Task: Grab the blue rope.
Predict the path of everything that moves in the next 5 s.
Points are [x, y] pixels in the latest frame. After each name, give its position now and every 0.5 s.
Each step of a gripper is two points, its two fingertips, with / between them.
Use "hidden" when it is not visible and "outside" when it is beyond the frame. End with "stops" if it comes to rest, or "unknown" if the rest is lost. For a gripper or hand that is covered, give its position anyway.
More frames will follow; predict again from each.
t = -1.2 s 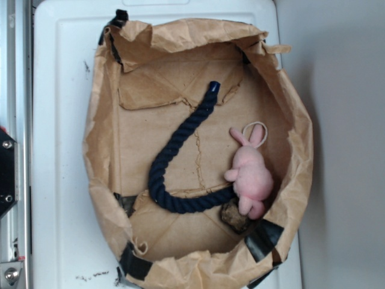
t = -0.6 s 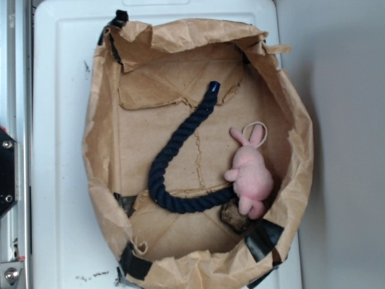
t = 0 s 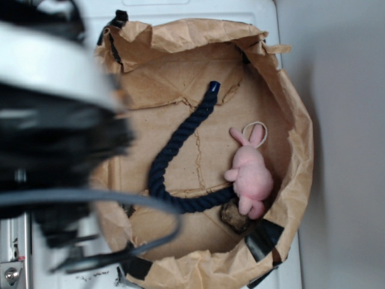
dark blue rope: [182, 161] [182, 161] [182, 161] [182, 161] [182, 161] [182, 161] [182, 161] [182, 161] [180, 162] [172, 163] [163, 163]
pink plush bunny: [251, 175] [251, 175] [251, 175] [251, 175] [251, 175] [251, 175] [251, 175] [252, 175] [260, 177] stops
black robot gripper: [66, 172]/[66, 108] [191, 165]/[195, 100] [187, 163]/[190, 102] [183, 160]/[186, 105] [181, 158]/[184, 105] [180, 159]/[180, 106] [178, 157]/[168, 110] [186, 151]/[165, 118] [186, 143]/[173, 127] [178, 143]/[165, 126] [169, 143]/[156, 126]

